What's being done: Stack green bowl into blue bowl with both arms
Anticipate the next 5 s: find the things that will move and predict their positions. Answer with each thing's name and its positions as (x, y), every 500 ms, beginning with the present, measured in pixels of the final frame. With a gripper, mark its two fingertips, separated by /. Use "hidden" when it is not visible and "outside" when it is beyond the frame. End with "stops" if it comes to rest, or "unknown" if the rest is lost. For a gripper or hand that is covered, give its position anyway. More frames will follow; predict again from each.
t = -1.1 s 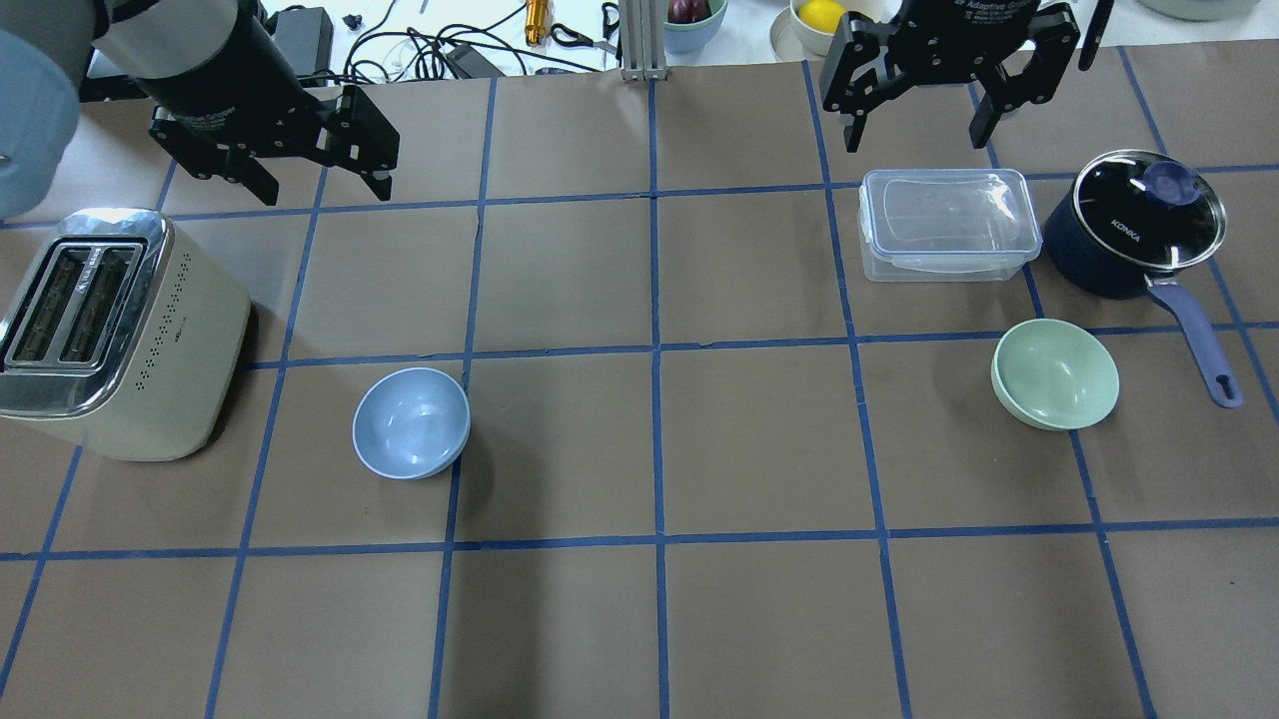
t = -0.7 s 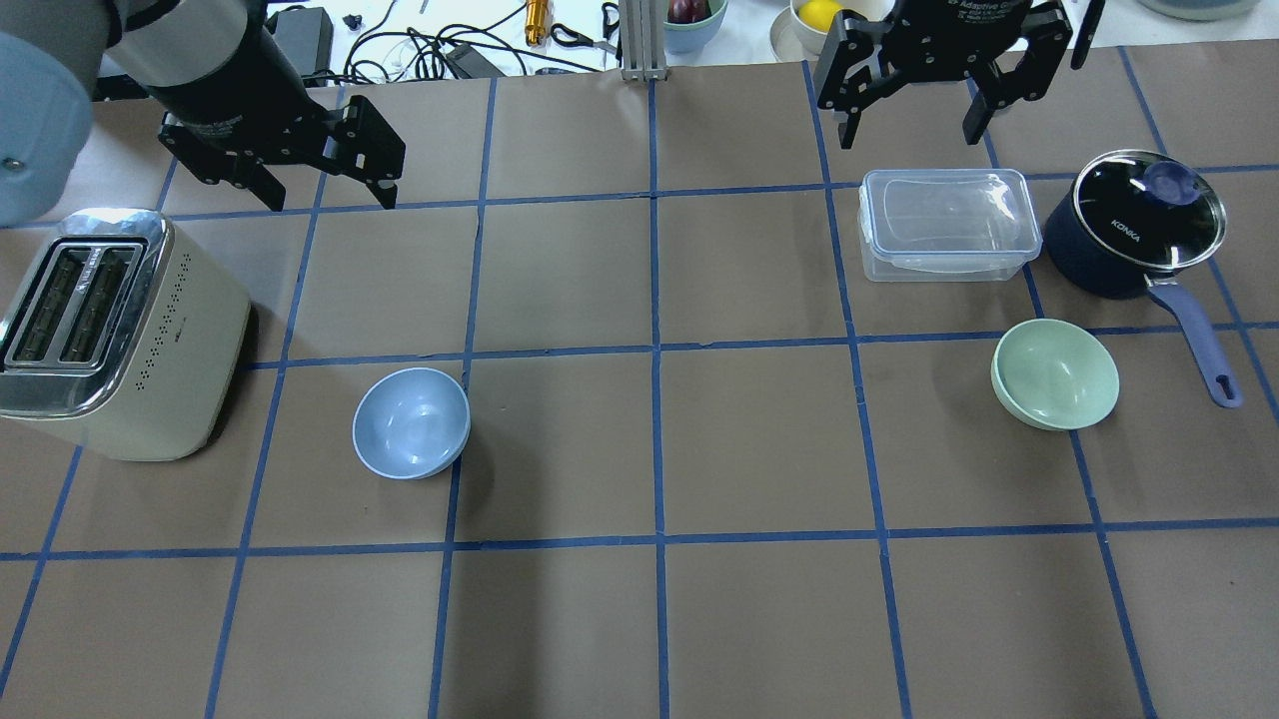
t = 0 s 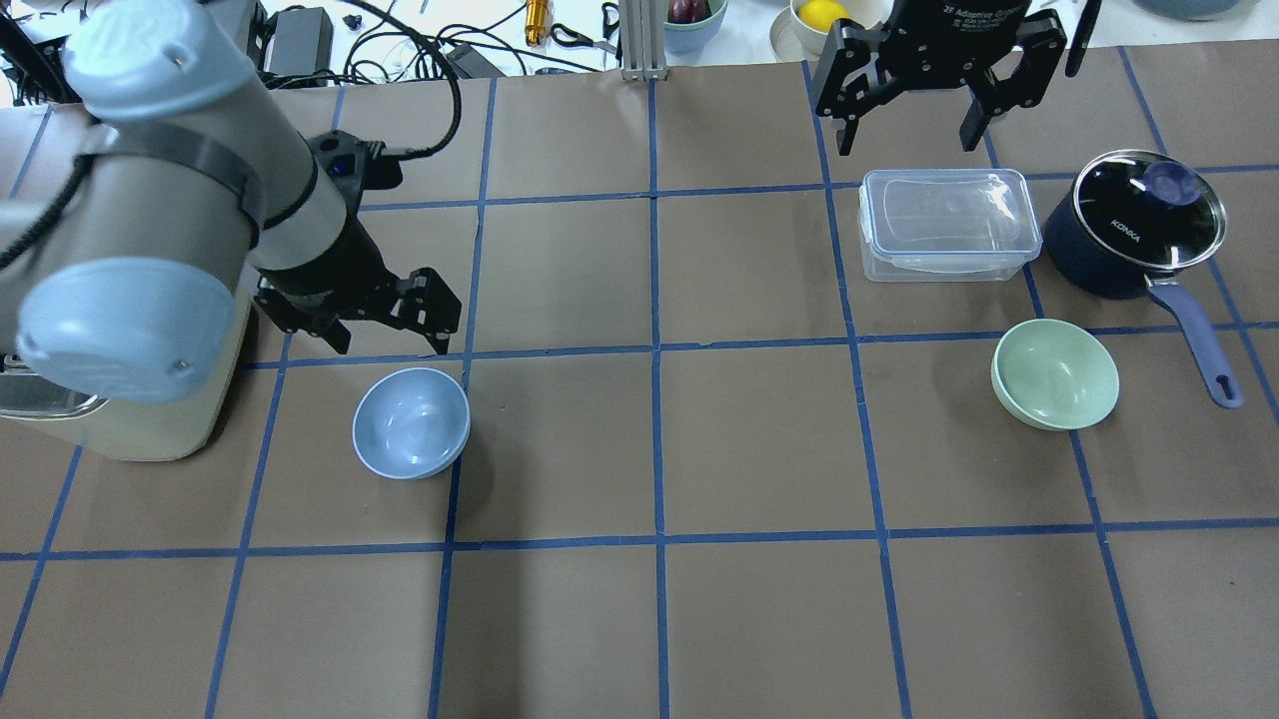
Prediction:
blue bowl: (412, 423) (412, 423) (413, 423) (430, 417) (474, 396) (549, 359) (625, 322) (646, 312) stops
green bowl: (1055, 373) (1055, 373) (1055, 373) (1055, 373) (1055, 373) (1055, 373) (1055, 373) (1053, 368) (1049, 360) (1046, 352) (964, 318)
robot's left gripper: (349, 341)/(440, 342) (416, 424)/(492, 428) (442, 440)/(504, 446) (471, 439)/(486, 440) (544, 368)/(548, 368) (646, 302)/(649, 301) (683, 291)/(693, 286) (601, 248)/(673, 235) (440, 206)/(527, 205) (314, 214)/(408, 213) (298, 213)/(394, 211)
robot's right gripper: (847, 146)/(960, 143) (849, 147)/(961, 144) (854, 146)/(967, 144) (856, 147)/(970, 144) (865, 148)/(976, 143) (1015, 182)/(1114, 175) (1061, 287)/(1141, 276) (1062, 347)/(1127, 332) (1077, 364)/(1120, 353) (1101, 344)/(1104, 344) (1024, 304)/(1027, 303)

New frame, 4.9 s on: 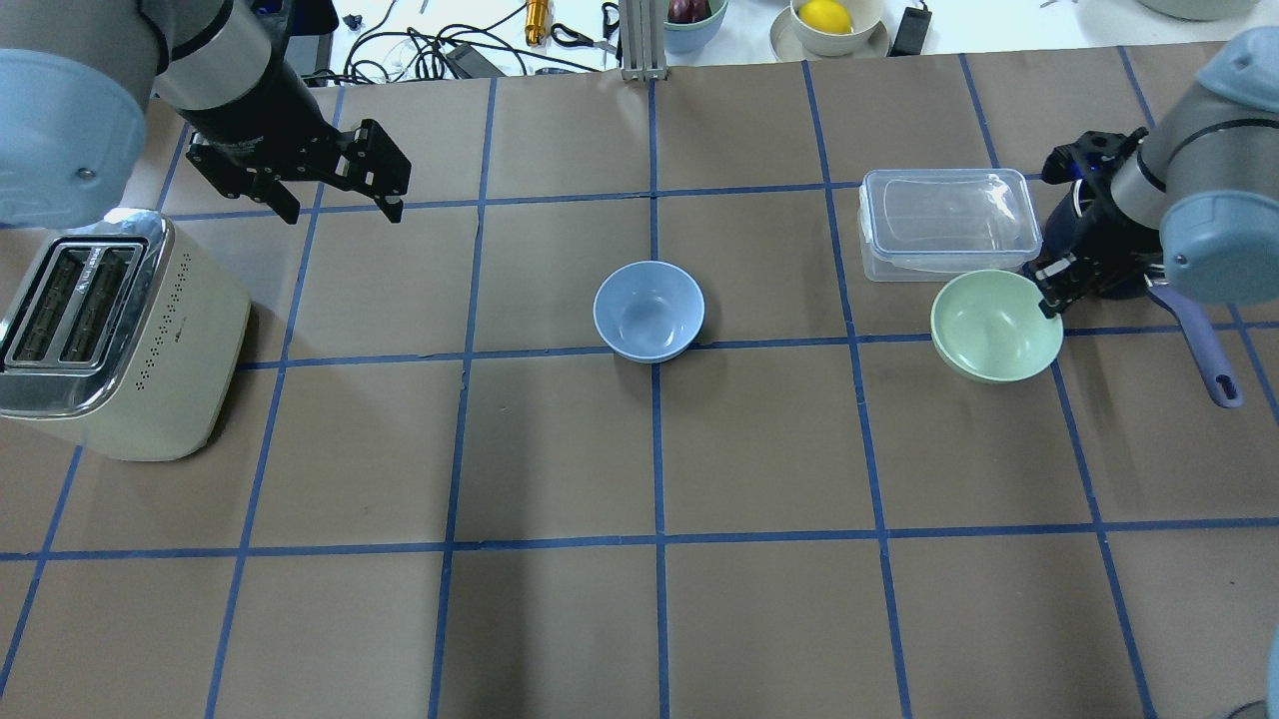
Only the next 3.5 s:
green bowl: (995, 326) (826, 287) (686, 267) (647, 284) (649, 302) stops
robot's right gripper: (1048, 310)/(1051, 309) (878, 283)/(881, 283) (741, 272)/(744, 272) (705, 286)/(708, 287) (696, 288)/(716, 290) (704, 235)/(776, 242) (830, 215)/(917, 216) (891, 182)/(995, 177)

